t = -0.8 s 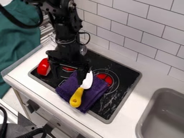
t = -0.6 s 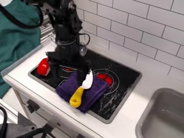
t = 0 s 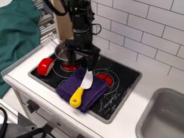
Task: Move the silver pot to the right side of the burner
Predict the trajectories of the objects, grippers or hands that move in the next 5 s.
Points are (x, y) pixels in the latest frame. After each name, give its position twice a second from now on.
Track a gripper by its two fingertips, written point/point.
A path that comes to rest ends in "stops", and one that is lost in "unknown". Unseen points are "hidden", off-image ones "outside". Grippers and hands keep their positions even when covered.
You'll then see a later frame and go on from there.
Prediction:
silver pot: (70, 52) (70, 52) (70, 53) (66, 56) (63, 57) (76, 58) (96, 62) (116, 67) (124, 72) (128, 77) (130, 78)
red and white toy sushi: (45, 67) (45, 67) (45, 67) (44, 67) (42, 67) stops
black robot gripper: (72, 64)/(90, 70) (70, 57)/(87, 64) (71, 58)/(84, 64) (71, 62)/(78, 65) (72, 62)/(76, 64) (86, 64)/(90, 65) (107, 69)/(111, 71) (127, 75)/(131, 76) (134, 81)/(138, 83) (135, 86)/(142, 91) (123, 83)/(140, 92)

